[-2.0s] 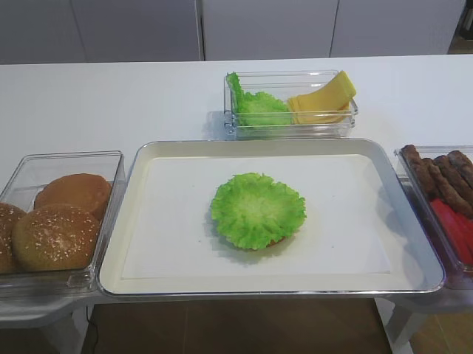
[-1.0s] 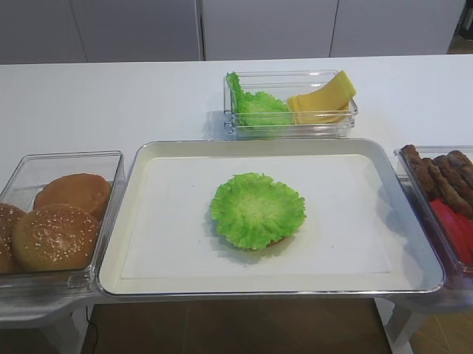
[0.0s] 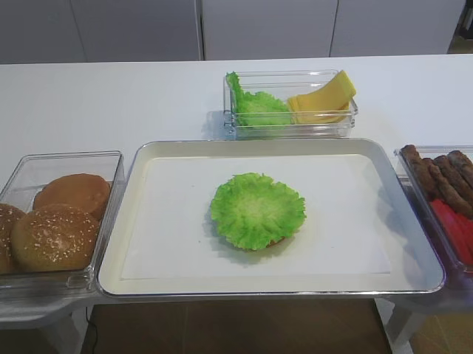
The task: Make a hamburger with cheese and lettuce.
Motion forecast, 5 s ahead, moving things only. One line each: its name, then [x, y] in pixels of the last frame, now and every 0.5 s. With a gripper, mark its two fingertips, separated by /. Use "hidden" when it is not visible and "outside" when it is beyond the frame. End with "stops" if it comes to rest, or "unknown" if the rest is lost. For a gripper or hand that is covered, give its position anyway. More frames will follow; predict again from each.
robot's right gripper: outside outside outside [441, 202]/outside [425, 220]/[460, 216] [428, 218]/[452, 215] [426, 214]/[454, 209] [425, 200]/[454, 196] [425, 208]/[449, 203] [417, 209]/[441, 204] [422, 208]/[440, 204]

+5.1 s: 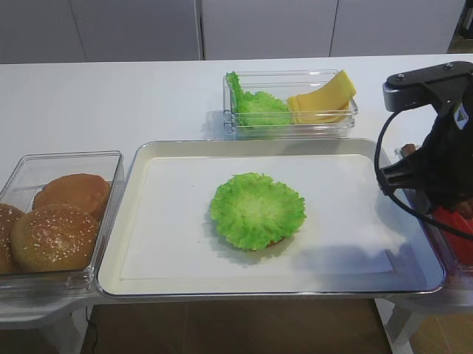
red tomato slice: [452, 229] [452, 229] [453, 225] [450, 203] [441, 175] [410, 160] [329, 185] [302, 177] [286, 156] [283, 164] [280, 179]
robot's right gripper: [424, 208]/[440, 204] [432, 208]/[438, 207] [439, 201]/[445, 200] [450, 182]/[456, 181] [439, 131]/[445, 131] [413, 114]/[419, 114] [316, 152]/[321, 151] [295, 145]/[299, 143] [271, 133]/[275, 131] [273, 144]/[277, 142] [265, 157]/[269, 155]

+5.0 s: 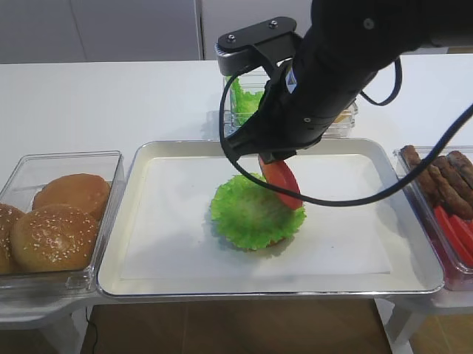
red tomato slice: [280, 180] [284, 177] [285, 175] [282, 180] [280, 183] [279, 186] [275, 194] [268, 205] stops
robot's right gripper: [265, 157]/[269, 155] [267, 155]/[271, 152] [269, 150]/[273, 148] [265, 158]/[268, 156] [262, 160]/[270, 156] [255, 164]/[276, 152] [252, 171]/[280, 157] [245, 181]/[281, 163] [258, 192]/[293, 174] [329, 130]/[367, 128] [426, 112]/[469, 118]

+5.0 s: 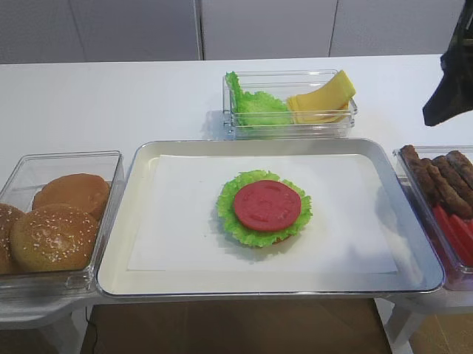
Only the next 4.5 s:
robot's right gripper: [429, 114]/[472, 121] outside outside outside stops

